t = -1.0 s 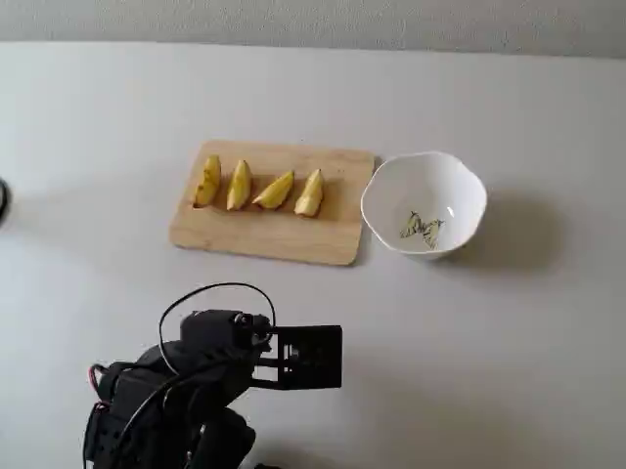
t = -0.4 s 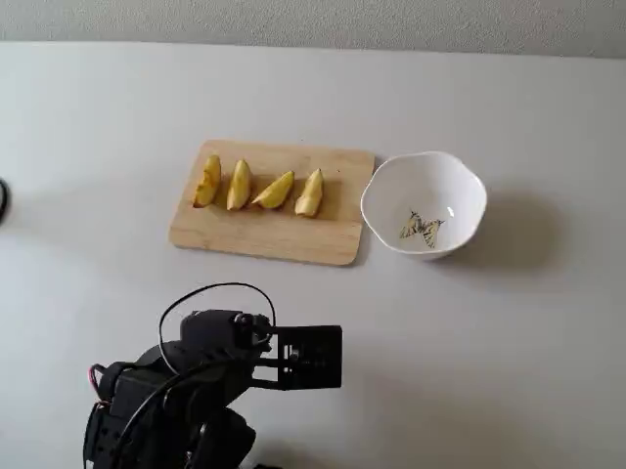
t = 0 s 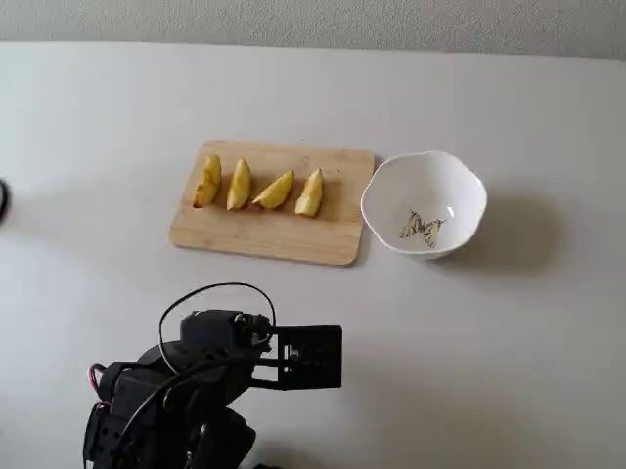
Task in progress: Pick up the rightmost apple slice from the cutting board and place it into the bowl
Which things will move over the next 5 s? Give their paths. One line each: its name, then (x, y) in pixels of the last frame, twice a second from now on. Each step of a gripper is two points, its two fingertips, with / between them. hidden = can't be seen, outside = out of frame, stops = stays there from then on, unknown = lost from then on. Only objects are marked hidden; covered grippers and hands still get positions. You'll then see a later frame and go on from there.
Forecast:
yellow apple slice: (309, 193) (309, 193) (309, 193) (309, 193) (309, 193) (309, 193) (309, 193) (309, 193) (313, 203) (313, 203) (320, 183)
black robot gripper: (260, 342)/(260, 350) (260, 342)/(260, 350) (253, 339)/(254, 347) (258, 294)/(263, 299) (269, 226)/(281, 232) (292, 191)/(315, 201) (302, 190)/(332, 203) (300, 191)/(329, 203) (304, 197)/(324, 206) (304, 197)/(324, 206) (314, 174)/(330, 192)

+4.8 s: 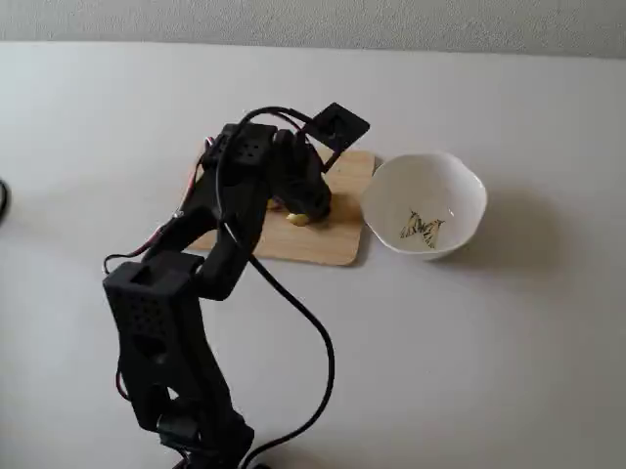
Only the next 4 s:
yellow apple slice: (305, 202) (342, 154) (399, 170) (435, 232) (415, 227) stops
black robot gripper: (296, 196)/(316, 208) (341, 141)/(350, 169) (401, 152)/(401, 189) (416, 161)/(414, 214) (328, 152)/(334, 169) (293, 237)/(298, 249) (259, 321)/(261, 330) (257, 339)/(259, 347) (258, 339)/(260, 347)

